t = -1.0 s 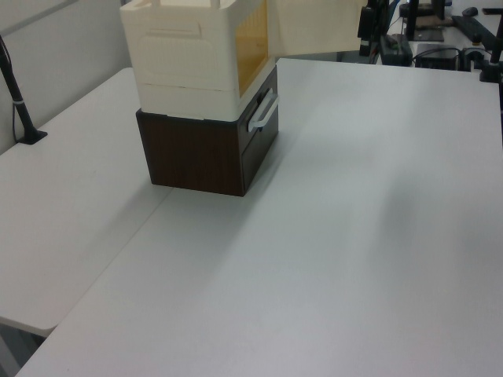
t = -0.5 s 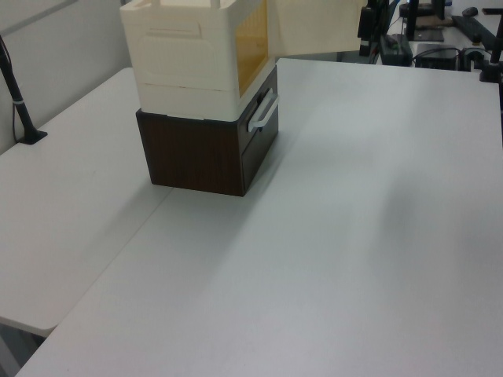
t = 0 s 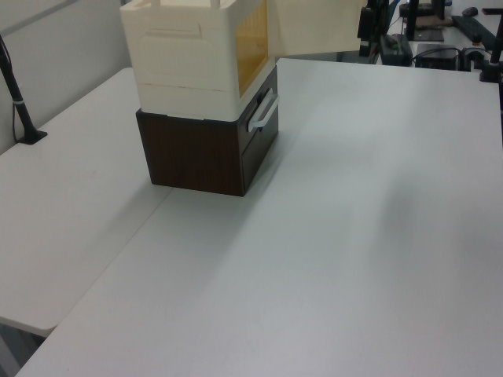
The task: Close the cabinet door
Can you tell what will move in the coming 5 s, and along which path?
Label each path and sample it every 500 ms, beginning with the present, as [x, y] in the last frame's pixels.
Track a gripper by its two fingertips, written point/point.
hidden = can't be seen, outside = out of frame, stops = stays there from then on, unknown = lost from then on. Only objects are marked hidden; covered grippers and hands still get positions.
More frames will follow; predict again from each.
cream plastic cabinet door: [320, 19] [320, 19] [320, 19] [320, 19] [320, 19] [320, 19] [320, 20] [320, 27] [296, 39] [265, 45] [255, 46]
black robot gripper: [364, 55]/[365, 53] [366, 54]/[367, 52] [367, 48]/[368, 46] [360, 38]/[362, 36] [351, 30]/[353, 28] [340, 22]/[341, 20] [329, 21]/[331, 18] [316, 22]/[317, 19] [294, 29]/[295, 27] [272, 38]/[270, 35] [270, 47]/[268, 44]

